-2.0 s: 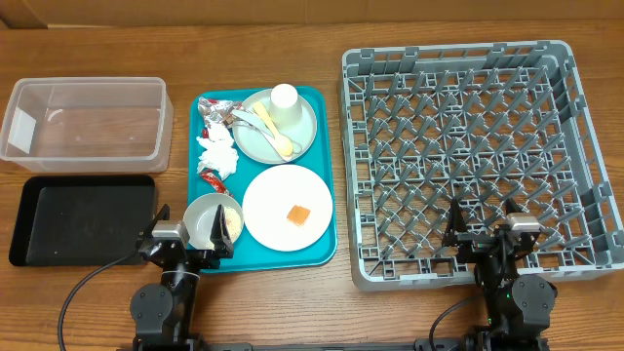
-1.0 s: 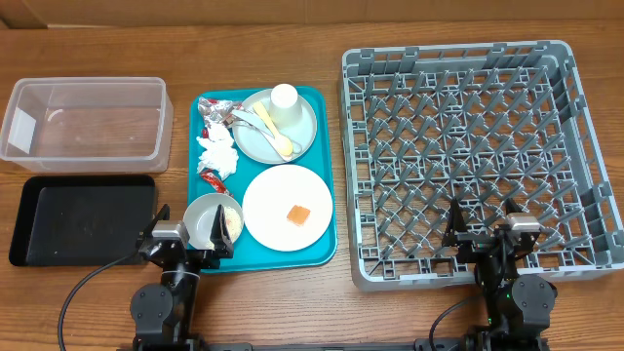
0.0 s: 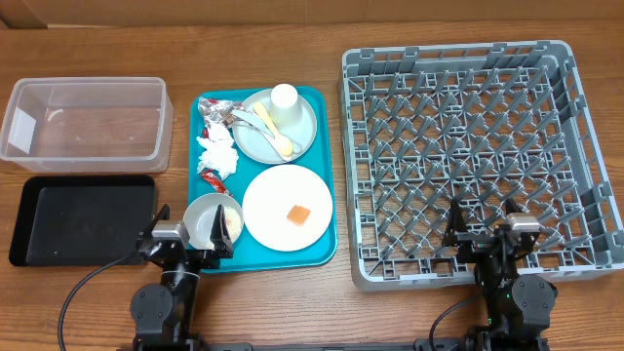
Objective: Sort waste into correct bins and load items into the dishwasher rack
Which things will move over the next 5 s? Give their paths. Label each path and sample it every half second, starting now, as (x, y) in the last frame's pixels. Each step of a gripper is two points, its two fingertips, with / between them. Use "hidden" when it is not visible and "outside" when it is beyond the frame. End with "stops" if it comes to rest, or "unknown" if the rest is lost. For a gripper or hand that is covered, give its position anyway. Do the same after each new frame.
robot's left gripper: (169, 206)/(220, 206) (221, 212)/(254, 222) (243, 218)/(273, 251) (193, 233)/(241, 243) (185, 224)/(233, 215) (198, 238)/(246, 229) (210, 220)/(256, 213) (217, 223)/(260, 218) (224, 220)/(248, 218) (228, 215)/(244, 214) (230, 220)/(246, 218)

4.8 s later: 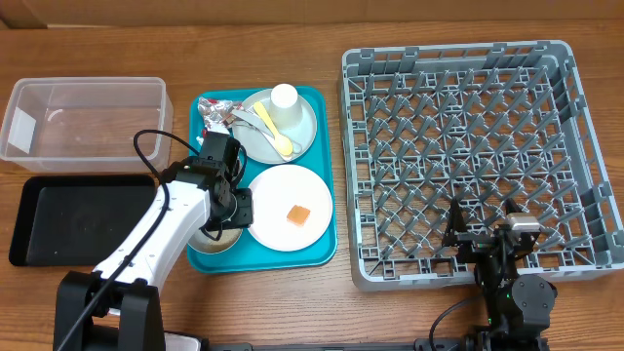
small grey bowl: (213, 225) (212, 225) (210, 226) (209, 224) (198, 212) (141, 207) (108, 199) (89, 192) (84, 189) (85, 182) (86, 176)
white rice: (223, 231) (223, 231) (220, 232) (217, 230) (205, 218) (147, 213) (111, 206) (90, 201) (85, 199) (88, 196) (90, 192)
robot's left gripper: (229, 220)/(245, 218) (232, 226)/(246, 224) (239, 225)/(243, 224) (236, 222)/(236, 222) (228, 206)/(228, 206) (163, 186)/(164, 186) (114, 184)/(114, 184) (100, 171)/(100, 171) (75, 178)/(75, 177) (79, 166)/(79, 166) (92, 166)/(92, 165)

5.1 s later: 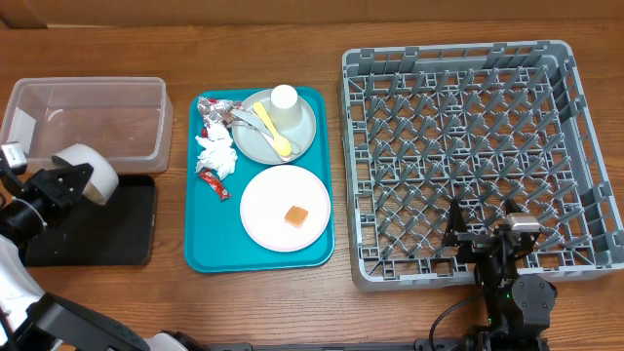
small grey bowl: (86, 175) (88, 183) (90, 191) (88, 192) (85, 192) (84, 190) (83, 191) (85, 194) (81, 193) (85, 179) (94, 172)
white rice: (91, 191) (94, 200) (97, 210) (95, 214) (94, 218) (94, 219) (94, 222) (96, 229) (95, 228) (97, 227) (106, 225)
robot's left gripper: (89, 167)/(89, 167) (91, 183)/(92, 183) (96, 186)/(96, 186) (95, 189)/(95, 189) (94, 188)/(94, 188) (90, 192)/(90, 192) (94, 191)/(94, 191) (92, 189)/(92, 189) (88, 189)/(88, 189) (90, 179)/(90, 179) (96, 176)/(96, 176)

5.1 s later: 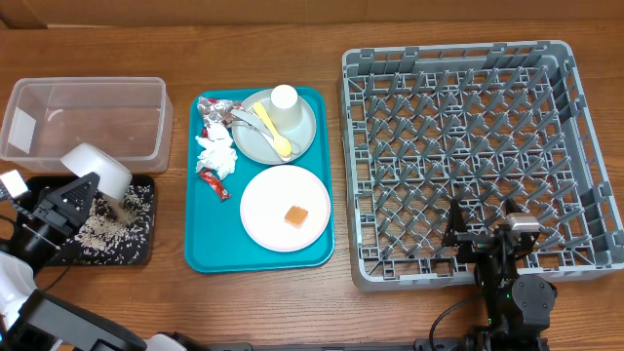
small grey bowl: (96, 172) (92, 171) (88, 170) (94, 173) (141, 193) (187, 214) (212, 227) (214, 232) stops
robot's left gripper: (96, 175)/(96, 175) (89, 176)/(89, 176) (85, 177)/(85, 177) (99, 171)/(99, 171) (155, 196)/(155, 196) (208, 209)/(209, 209) (233, 221)/(235, 220) (229, 224)/(235, 222) (213, 195)/(254, 187) (265, 211)/(315, 214) (210, 211)/(263, 202)

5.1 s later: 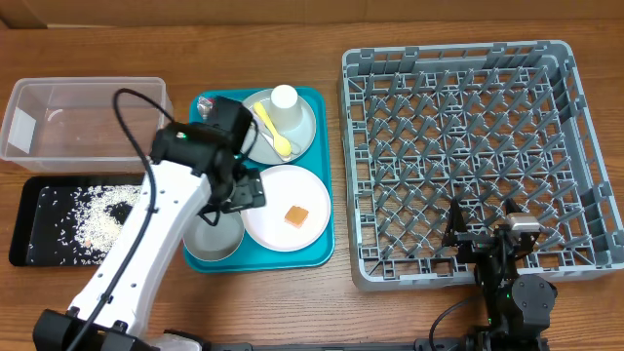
robot's left gripper: (198, 212)/(251, 200) (148, 183)/(200, 155) (68, 217)/(101, 165) stops
robot's right gripper: (454, 200)/(506, 199) (432, 205)/(481, 187) (434, 238)/(461, 196) (452, 194)/(486, 146) (336, 143)/(364, 98) (250, 170)/(291, 147) (225, 223)/(263, 197) (229, 225)/(263, 208) (228, 234)/(256, 220) (235, 231)/(249, 224) (238, 228)/(243, 226)

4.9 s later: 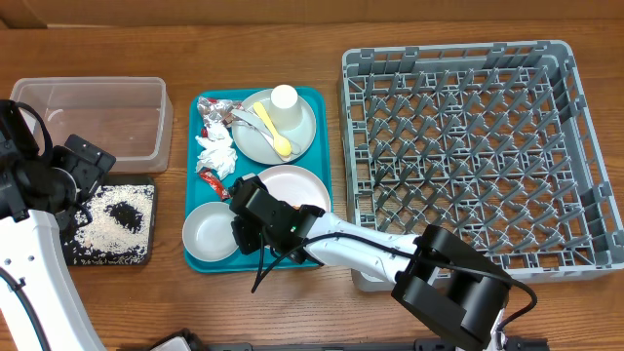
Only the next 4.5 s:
small grey bowl: (214, 232) (205, 236) (232, 194) (364, 104) (487, 81) (535, 78) (512, 92) (499, 99) (484, 101) (471, 103)
robot's right gripper: (238, 230)/(245, 226) (234, 222)/(234, 222) (260, 191)/(260, 191) (401, 104)/(402, 104) (536, 94)/(536, 94) (549, 80)/(549, 80) (533, 91)/(533, 91) (509, 97)/(510, 97) (481, 100)/(482, 100) (432, 122)/(451, 116)

